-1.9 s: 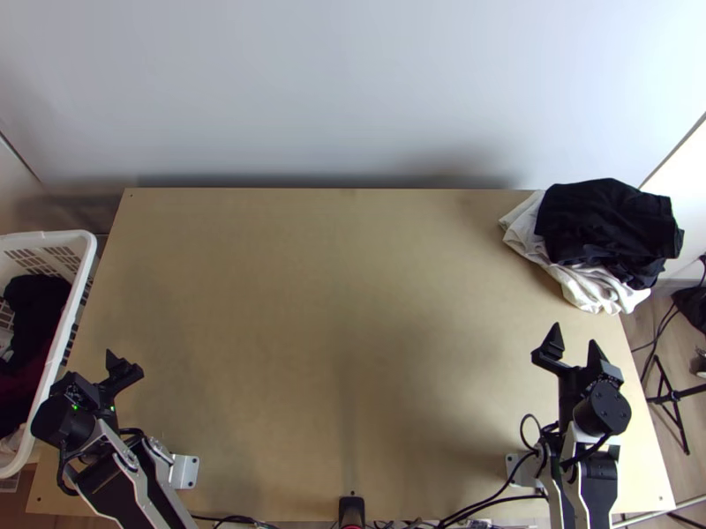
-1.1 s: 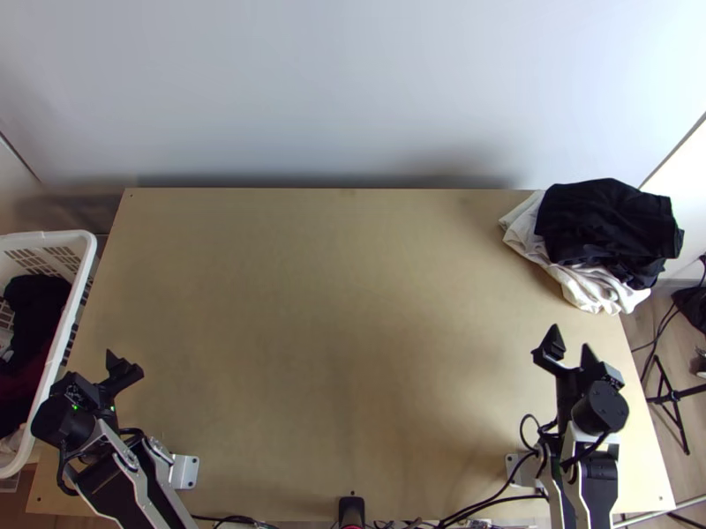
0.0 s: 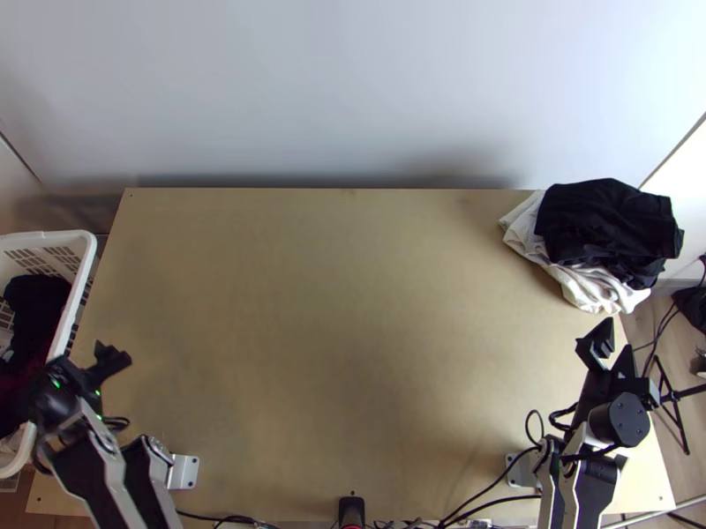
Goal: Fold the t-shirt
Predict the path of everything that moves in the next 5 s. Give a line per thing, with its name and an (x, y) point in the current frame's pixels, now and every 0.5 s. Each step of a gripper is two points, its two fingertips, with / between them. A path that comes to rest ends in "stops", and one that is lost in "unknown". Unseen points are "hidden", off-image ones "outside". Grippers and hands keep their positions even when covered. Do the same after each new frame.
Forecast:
black printed t-shirt: (7, 406) (7, 406) (7, 406) (7, 406) (7, 406) (7, 406) (7, 406) (7, 404) (7, 393) (12, 344) (22, 283)
robot's left gripper: (62, 364)/(103, 341) (44, 345)/(80, 315) outside/(15, 279) outside/(1, 276) outside outside/(1, 326) (5, 341)/(35, 321) (25, 332)/(42, 320) (28, 311)/(28, 311) outside outside
robot's right gripper: (608, 315)/(628, 345) (565, 311)/(615, 323) (533, 331)/(583, 329) (527, 333)/(577, 328) (530, 317)/(582, 310) (526, 302)/(576, 299) (519, 332)/(566, 326) (515, 321)/(562, 314) (514, 294)/(563, 288) (519, 302)/(568, 287) (550, 283)/(607, 268)

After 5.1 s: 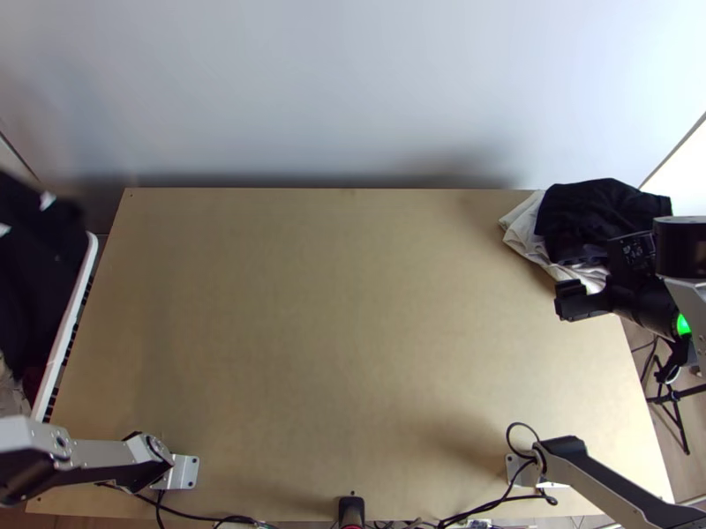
black printed t-shirt: (24, 270) (90, 222) (209, 235) (313, 273) (360, 298) (341, 342) (327, 361) stops
robot's left gripper: outside outside (182, 84)/(182, 84) (355, 145)/(355, 145) (361, 156)/(361, 156) (270, 263)/(270, 263) (229, 310)/(236, 315) (184, 326)/(220, 336) (172, 337)/(209, 344) (170, 338)/(207, 344) (175, 328)/(211, 334)
robot's right gripper: (553, 284)/(611, 270) (559, 297)/(618, 286) (577, 309)/(637, 306) (588, 321)/(649, 324) (579, 329)/(637, 332) (556, 325)/(610, 322) (509, 335)/(554, 319) (455, 345)/(491, 322) (412, 361)/(441, 332) (400, 349)/(421, 329) (404, 334)/(404, 333)

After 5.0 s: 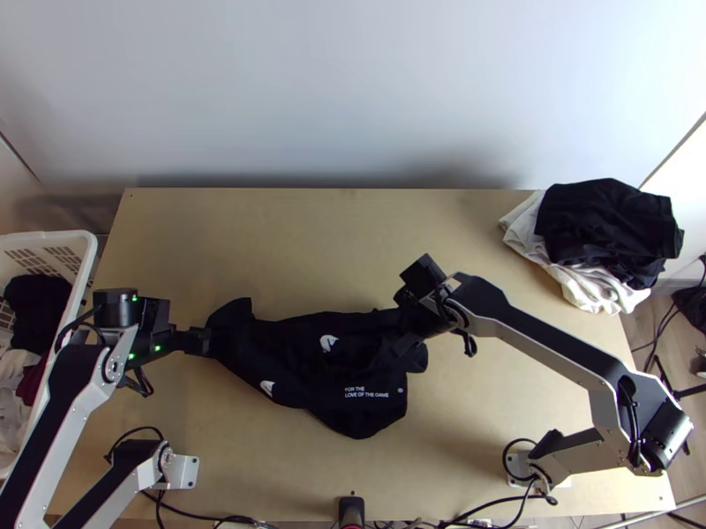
black printed t-shirt: (322, 363) (327, 360) (332, 358) (333, 321) (324, 254) (281, 191) (265, 194) (276, 204) (331, 215) (298, 261) (265, 270)
robot's left gripper: (175, 328)/(211, 334) (198, 332)/(227, 339) (219, 326)/(219, 326) (194, 238)/(194, 238) (120, 135)/(120, 135) outside outside outside outside (77, 218)/(77, 218) (57, 218)/(57, 218)
robot's right gripper: (404, 334)/(404, 333) (405, 320)/(406, 320) (415, 312)/(415, 312) (434, 252)/(435, 252) (490, 170)/(491, 169) (567, 130)/(568, 130) (581, 130)/(582, 130) (630, 108)/(631, 108) (664, 72)/(665, 71) (498, 96)/(499, 95) (418, 134)/(418, 134)

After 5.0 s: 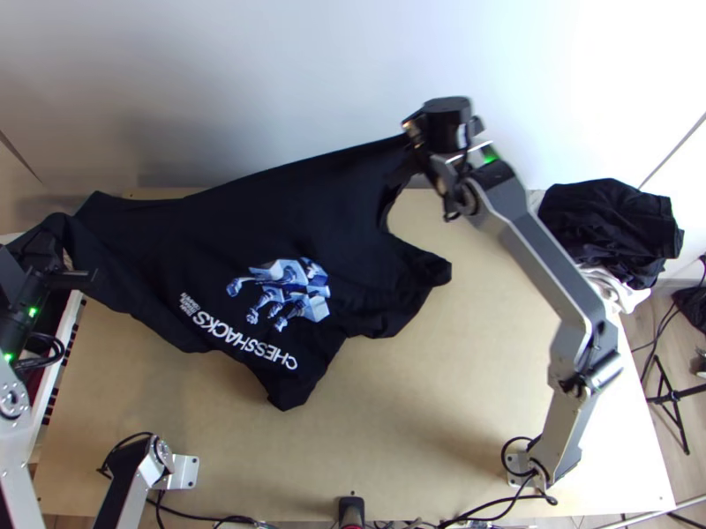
black printed t-shirt: (265, 270) (271, 288) (278, 303) (282, 309) (285, 310) (285, 310) (285, 310) (286, 307) (291, 304) (297, 302) (302, 301)
robot's left gripper: (57, 218)/(57, 218) (73, 255)/(73, 255) (87, 282)/(87, 282) (97, 293)/(97, 293) (112, 301)/(112, 301) (119, 302)/(119, 302) (122, 296)/(122, 296) (123, 293)/(123, 293) (140, 291)/(140, 291) (155, 307)/(155, 307) (164, 307)/(164, 307)
robot's right gripper: (418, 134)/(418, 134) (386, 181)/(387, 180) (355, 219)/(384, 193) (375, 227)/(409, 200) (338, 335)/(358, 295) (309, 398)/(319, 354) (298, 394)/(303, 372) (313, 360)/(313, 360) (321, 304)/(321, 304) (293, 300)/(302, 284) (308, 288)/(331, 257)

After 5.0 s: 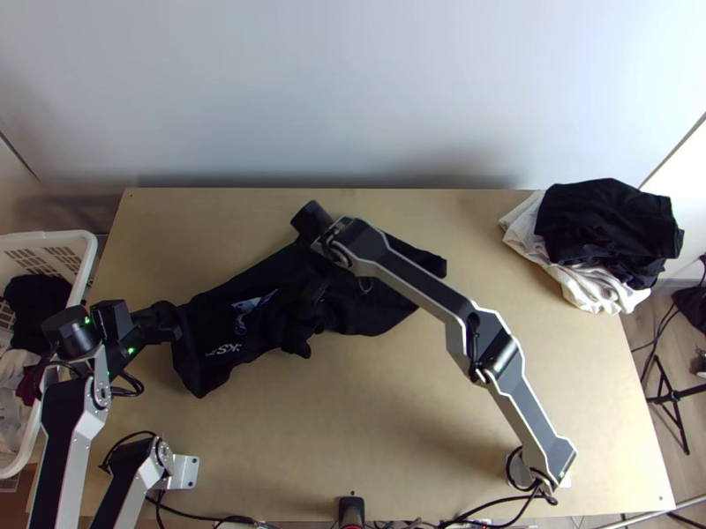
black printed t-shirt: (302, 301) (302, 301) (302, 301) (302, 301) (302, 300) (298, 294) (289, 279) (234, 242) (199, 220) (190, 233) (185, 253)
robot's left gripper: (164, 307)/(164, 307) (166, 307)/(166, 307) (167, 310)/(167, 310) (166, 314)/(166, 314) (165, 315)/(165, 315) (159, 306)/(159, 306) (110, 252)/(110, 252) (29, 167)/(29, 167) outside outside outside
robot's right gripper: (308, 288)/(331, 257) (325, 305)/(350, 274) (311, 359)/(332, 324) (299, 369)/(321, 339) (289, 355)/(307, 334) (298, 328)/(299, 327) (356, 257)/(357, 257) (416, 212)/(417, 211) (428, 183)/(428, 183) (408, 171)/(409, 170) (380, 208)/(381, 207)

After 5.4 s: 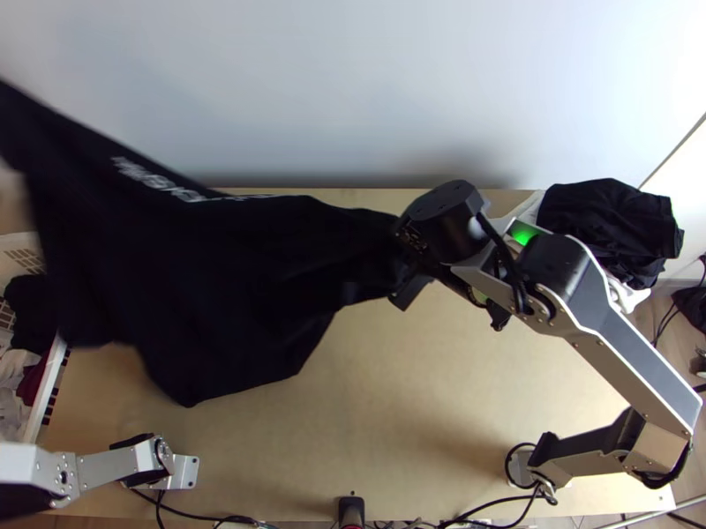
black printed t-shirt: (182, 270) (257, 284) (322, 296) (339, 305) (349, 313) (351, 315) stops
robot's left gripper: outside (211, 106)/(211, 106) (321, 131)/(321, 131) (359, 151)/(359, 151) (404, 172)/(404, 172) (411, 173)/(418, 176) (371, 188)/(406, 205) (256, 265)/(289, 283) (219, 339)/(250, 351) (221, 363)/(249, 371) (248, 363)/(255, 365)
robot's right gripper: (407, 236)/(407, 235) (451, 269)/(452, 268) (501, 311)/(501, 311) (525, 341)/(526, 341) (534, 365)/(535, 365) (544, 404)/(545, 403) (544, 392)/(544, 391) (538, 376)/(538, 376) (533, 367)/(534, 367) stops

